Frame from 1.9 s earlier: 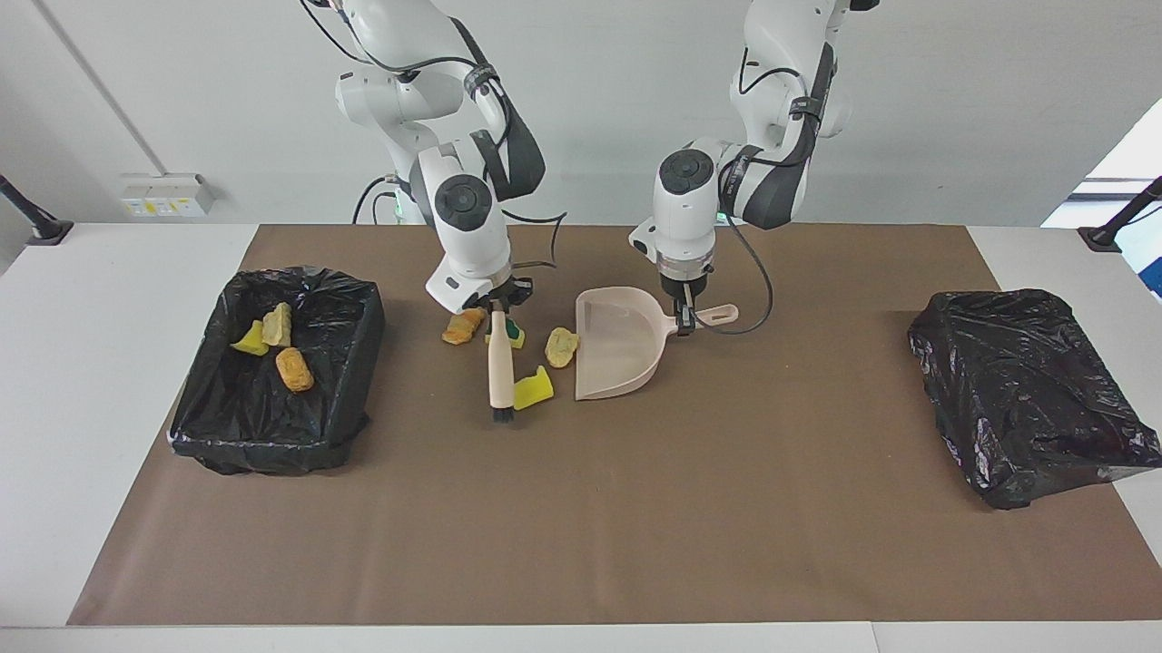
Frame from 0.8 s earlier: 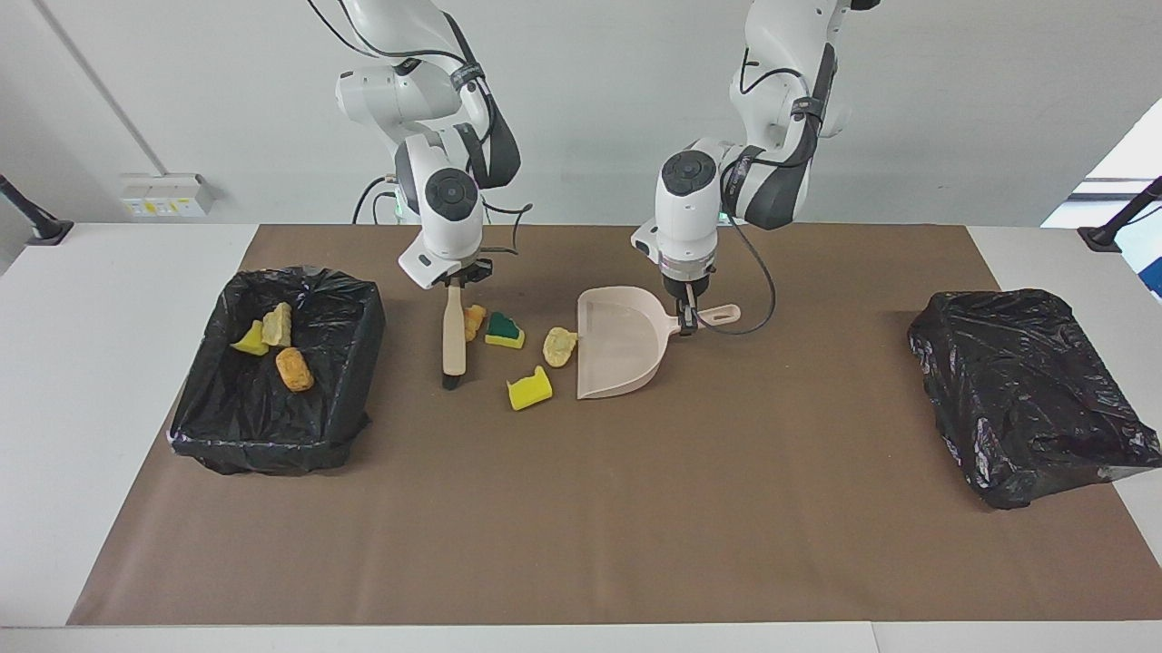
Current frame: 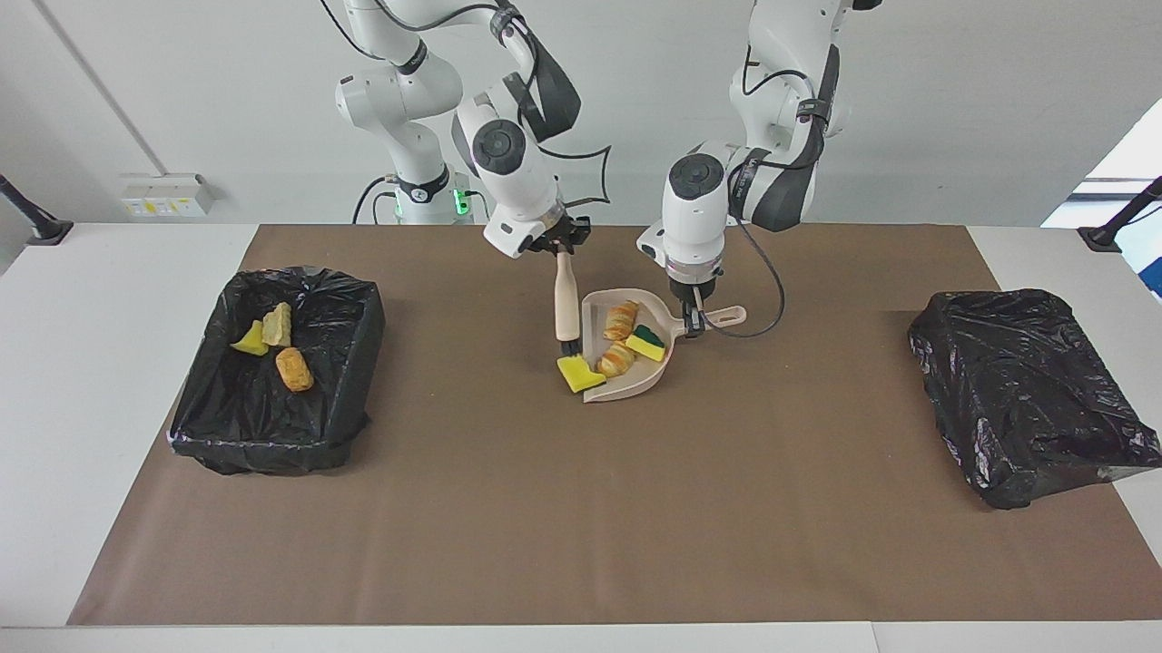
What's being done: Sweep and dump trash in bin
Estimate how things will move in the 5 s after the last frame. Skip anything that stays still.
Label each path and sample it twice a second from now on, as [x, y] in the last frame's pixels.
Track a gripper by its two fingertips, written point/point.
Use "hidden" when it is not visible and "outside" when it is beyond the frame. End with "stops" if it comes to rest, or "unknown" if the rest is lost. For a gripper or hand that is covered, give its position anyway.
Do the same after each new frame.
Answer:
beige hand brush: [566, 301] [509, 330] [573, 342] [607, 316] [593, 304] [563, 278] [580, 274] stops
beige dustpan: [634, 341] [650, 356] [650, 357] [650, 357] [654, 358] [662, 364] [795, 365] [1019, 342] [1071, 332] [1101, 323] [1131, 315]
yellow sponge: [581, 374] [590, 379] [611, 379] [641, 370] [635, 372] [642, 378] [779, 383] [1016, 358] [1037, 361] [1032, 367] [1027, 373]
green and yellow sponge: [645, 341] [665, 354] [665, 353] [672, 345] [674, 346] [682, 351] [818, 352] [1041, 321] [1051, 317] [1035, 316] [1019, 316]
golden croissant: [621, 321] [634, 334] [634, 334] [635, 332] [637, 335] [645, 339] [767, 337] [974, 318] [994, 319] [990, 322] [986, 326]
pale bread piece: [616, 361] [634, 374] [638, 375] [662, 370] [663, 371] [671, 377] [808, 379] [1045, 353] [1063, 354] [1053, 359] [1043, 364]
robot's left gripper: [689, 323]/[691, 337] [707, 331]/[711, 345] [707, 331]/[712, 345] [708, 331]/[712, 345] [721, 339]/[726, 353] [799, 350]/[807, 365] [959, 318]/[973, 333] [1104, 293]/[1123, 307] outside outside outside
robot's right gripper: [559, 254]/[572, 252] [484, 287]/[497, 285] [552, 296]/[564, 293] [582, 267]/[594, 264] [550, 227]/[563, 226] [575, 217]/[587, 217] [577, 240]/[588, 240] [578, 244]/[589, 243] [577, 248]/[593, 247] [556, 269]/[600, 266] [475, 318]/[526, 319]

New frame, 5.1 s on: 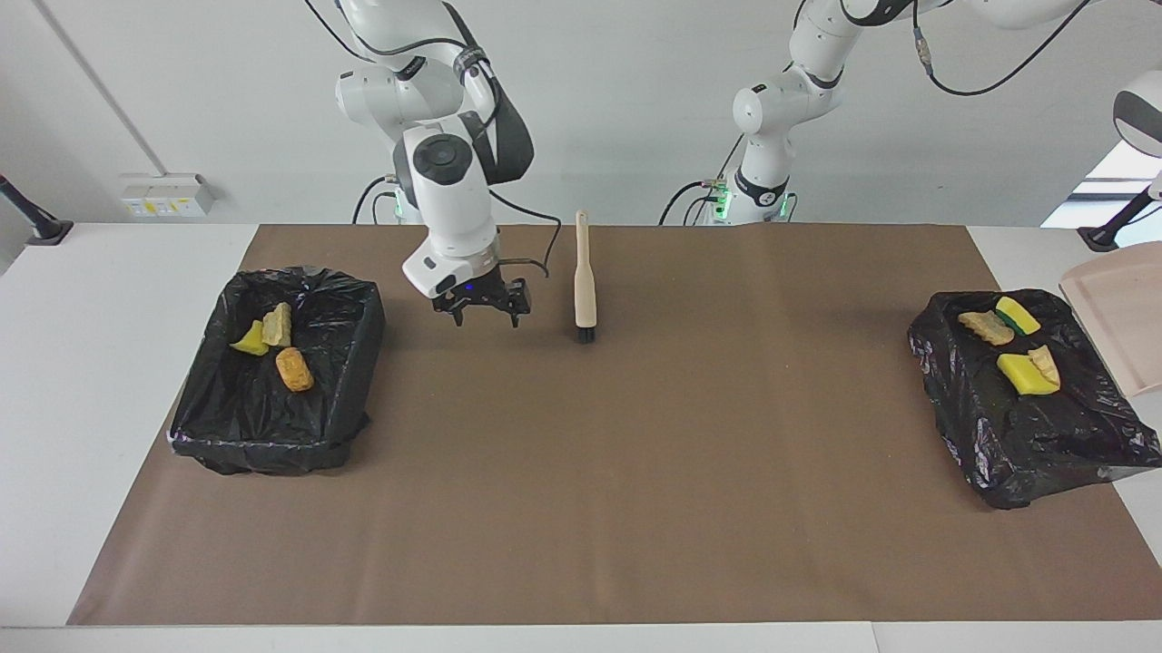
beige dustpan: [1135, 314] [1102, 325] [938, 385] [794, 424] [656, 453] [617, 459] [599, 464] stops
robot's left gripper: outside outside [964, 331]/[983, 346] [776, 367]/[796, 376] [653, 375]/[672, 379] [602, 395]/[621, 396] [597, 400]/[615, 402] [597, 399]/[648, 402] [674, 378]/[732, 384] [781, 299]/[846, 307] [818, 224]/[883, 232]
robot's right gripper: [463, 322]/[514, 324] [399, 332]/[451, 340] [321, 262]/[381, 272] [293, 245]/[355, 253] [289, 242]/[350, 251] [289, 242]/[350, 251] [275, 239]/[334, 249] stops

